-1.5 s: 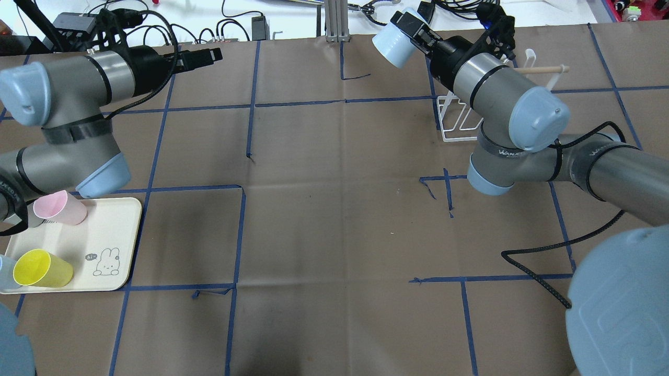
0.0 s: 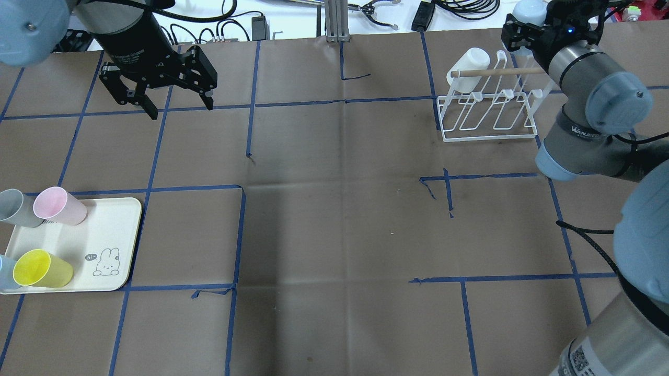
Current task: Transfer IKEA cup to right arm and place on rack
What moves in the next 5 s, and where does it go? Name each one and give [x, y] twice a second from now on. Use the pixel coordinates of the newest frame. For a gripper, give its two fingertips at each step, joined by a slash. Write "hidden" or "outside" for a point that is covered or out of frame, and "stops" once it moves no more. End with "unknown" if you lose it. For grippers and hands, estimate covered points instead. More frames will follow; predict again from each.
light blue cup: [529, 18] [538, 19] [538, 22] [533, 32] [529, 44] [525, 55] [522, 67] stops
robot's right gripper: [510, 17]/[541, 13] [523, 13]/[553, 10] [522, 15]/[551, 12] [517, 28]/[545, 26] [516, 34]/[544, 32] [512, 37]/[550, 34] [516, 30]/[555, 30] [523, 21]/[565, 23] [495, 51]/[541, 51] [470, 95]/[520, 99] [476, 142]/[536, 146]

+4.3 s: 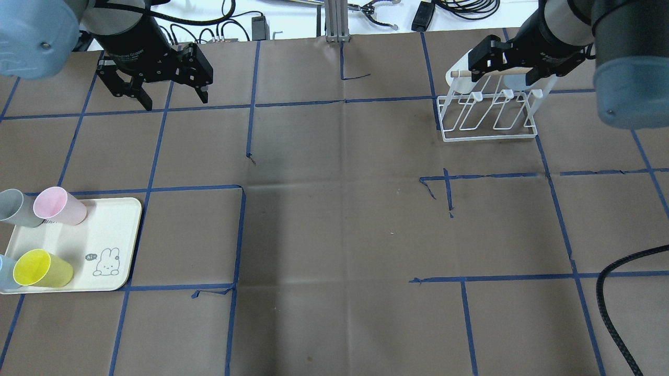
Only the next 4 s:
robot's left gripper: [153, 107]/[204, 100] [152, 116]/[204, 109] stops
robot's right gripper: [474, 78]/[523, 81] [470, 126]/[526, 131] [483, 173]/[547, 174] [448, 186]/[509, 185] [444, 173]/[503, 171] [452, 153]/[510, 153] [453, 149]/[511, 148] stops

